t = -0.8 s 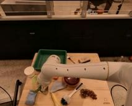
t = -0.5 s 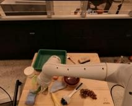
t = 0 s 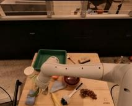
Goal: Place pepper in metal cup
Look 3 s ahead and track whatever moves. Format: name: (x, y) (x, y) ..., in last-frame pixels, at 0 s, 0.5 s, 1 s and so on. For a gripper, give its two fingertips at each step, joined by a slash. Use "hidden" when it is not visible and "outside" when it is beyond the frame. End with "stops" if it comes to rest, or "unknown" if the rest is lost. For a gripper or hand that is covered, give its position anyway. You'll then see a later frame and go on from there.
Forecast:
green chili pepper: (35, 93) (36, 93) (37, 93) (38, 92) (38, 91) (39, 90) (41, 90)
robot's right gripper: (36, 92)/(35, 92) (36, 94)/(35, 93) (37, 94)/(36, 93) (39, 93)/(38, 93) (39, 92)/(38, 91) (39, 92)/(38, 91) (44, 95)/(37, 87)

